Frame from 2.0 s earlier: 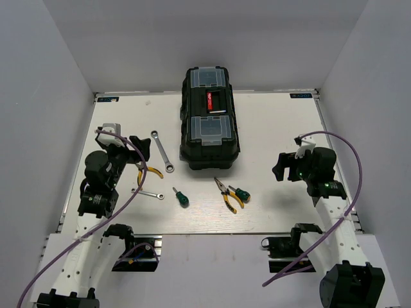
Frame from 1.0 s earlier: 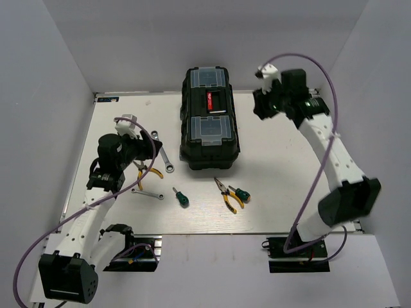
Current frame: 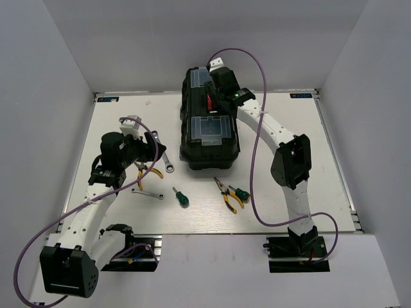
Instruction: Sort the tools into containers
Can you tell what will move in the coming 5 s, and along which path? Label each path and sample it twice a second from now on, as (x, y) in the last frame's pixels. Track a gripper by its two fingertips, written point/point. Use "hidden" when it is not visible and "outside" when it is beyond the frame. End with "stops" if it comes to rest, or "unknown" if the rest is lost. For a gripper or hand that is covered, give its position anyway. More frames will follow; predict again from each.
robot's left gripper: (151, 145)/(165, 147) (151, 145)/(166, 147) (151, 145)/(166, 147) (151, 145)/(166, 147) (151, 145)/(166, 147) (151, 145)/(165, 147) (151, 145)/(165, 147) (151, 145)/(165, 147) (151, 145)/(165, 147) (143, 143)/(158, 144) (132, 138)/(149, 138)
robot's right gripper: (219, 97)/(234, 91) (219, 91)/(231, 84) (216, 99)/(228, 92) (220, 99)/(232, 93) (222, 95)/(228, 91) (223, 96)/(228, 93) (221, 95)/(226, 92) (214, 93)/(218, 88) (203, 94)/(204, 90) (190, 102)/(192, 96) (180, 106)/(188, 95)

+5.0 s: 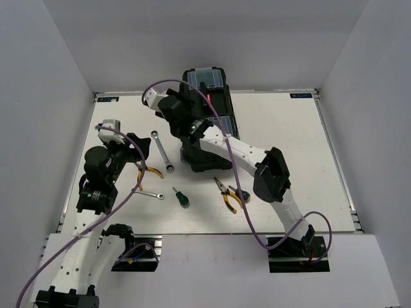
black toolbox: (209, 120) (209, 120) (210, 120) (213, 119) (221, 120) (225, 119) (231, 118) (239, 115) (242, 114) (244, 118) (245, 123)
robot's left gripper: (132, 138)/(149, 138) (132, 138)/(149, 138) (132, 138)/(149, 138) (150, 140)/(161, 139) (166, 144)/(175, 141) (189, 135)/(198, 132) (199, 137)/(204, 136) (202, 130)/(208, 129) (195, 128)/(201, 127) stops
robot's right gripper: (180, 106)/(188, 95) (196, 100)/(209, 89) (207, 99)/(213, 96) (212, 98)/(217, 95) (226, 93)/(231, 92) (236, 90)/(240, 89) (244, 88)/(248, 87) (278, 90)/(283, 89) (292, 103)/(299, 102) (310, 95)/(324, 93) (294, 107)/(299, 105)

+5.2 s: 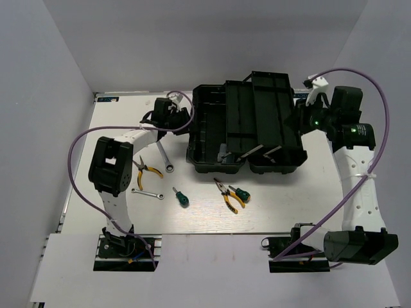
green screwdriver with orange cap: (240, 194) (240, 194) (240, 194) (240, 194) hidden hidden (225, 169) (222, 121) (232, 107) (233, 113) (234, 114)
yellow-handled pliers: (229, 196) (229, 196) (229, 196) (229, 196) (229, 196) (229, 198) (228, 205) stops
robot's left gripper: (191, 131)/(197, 130) (186, 135)/(199, 131) (175, 122)/(177, 122) (145, 162)/(162, 157) (140, 167)/(157, 160) (157, 178)/(172, 176) (162, 192)/(177, 190) (168, 195)/(181, 191) (173, 197)/(186, 194) (175, 202)/(190, 200) (183, 201)/(191, 199)
robot's right gripper: (285, 121)/(288, 120) (257, 161)/(264, 154) (248, 201)/(252, 187) (242, 197)/(247, 184) (243, 194)/(248, 184) (242, 198)/(244, 191) (226, 182)/(227, 174) (225, 127)/(232, 121) (232, 111)/(239, 107) (228, 116)/(242, 109) (234, 122)/(251, 114)

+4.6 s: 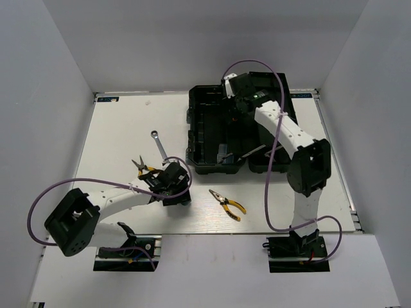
green stubby screwdriver: (182, 198) (182, 198) hidden hidden hidden hidden (231, 101) stops
yellow-handled pliers: (228, 205) (228, 205) (228, 205) (228, 205) (228, 205) (228, 205) (228, 205) (228, 205) (228, 204) (224, 204) (207, 164)
robot's left gripper: (177, 202)/(190, 200) (182, 202)/(191, 201) (217, 146)/(227, 146) (231, 106)/(240, 106) (228, 101)/(237, 102) (225, 102)/(242, 103) (207, 110)/(213, 110) (153, 174)/(173, 168) (143, 179)/(162, 170) (137, 188)/(155, 177) (131, 178)/(148, 168)
robot's right gripper: (229, 119)/(244, 112) (236, 122)/(253, 114) (259, 140)/(259, 140) (266, 155)/(266, 155) (263, 162)/(263, 162) (256, 171)/(263, 165) (246, 200)/(247, 191) (239, 213)/(239, 202) (234, 208)/(235, 200) (234, 207)/(234, 206) (208, 167)/(208, 166)

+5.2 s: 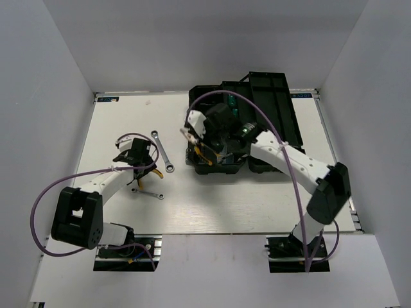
yellow-handled pliers: (200, 147) (215, 134) stops
yellow-handled pliers: (146, 172) (146, 172) (146, 172) (145, 170) (155, 138) (188, 121) (206, 134) stops
robot's left gripper: (131, 177)/(147, 168) (136, 174)/(148, 168) (136, 177)/(146, 172) (139, 179)/(141, 177) (144, 154)/(146, 153) (191, 124)/(193, 124) (198, 121)/(211, 123) (148, 147)/(161, 142) (132, 194)/(147, 180) (132, 198)/(148, 184) (133, 197)/(148, 184)
robot's right gripper: (206, 146)/(207, 145) (208, 127)/(221, 117) (214, 122)/(230, 113) (223, 130)/(238, 122) (231, 135)/(238, 131) (241, 131)/(241, 131) (229, 138)/(238, 131) (185, 133)/(187, 130) (164, 152)/(172, 144) (159, 158)/(167, 150) (165, 159)/(167, 156)

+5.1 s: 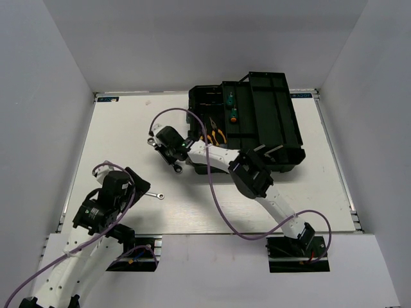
large silver wrench: (164, 155) (176, 168) (175, 171) (174, 174) (179, 181) (185, 183) (187, 178) (216, 141) (244, 104) (268, 99) (268, 110)
robot's left gripper: (133, 197)/(148, 183) (135, 199)/(149, 185) (135, 198)/(149, 185) (135, 198)/(149, 185) (140, 204)/(155, 191) (143, 204)/(158, 189) (143, 203)/(157, 188) (141, 201)/(155, 186) (144, 200)/(158, 185) (144, 208)/(159, 193) (144, 203)/(159, 188)
robot's right gripper: (167, 160)/(169, 158) (180, 175)/(182, 172) (173, 178)/(177, 171) (173, 178)/(175, 175) (177, 181)/(178, 179) (185, 186)/(187, 184) (184, 181)/(186, 179) (182, 165)/(183, 163) (232, 106)/(235, 104) (273, 98)/(276, 96) (262, 113)/(273, 107)

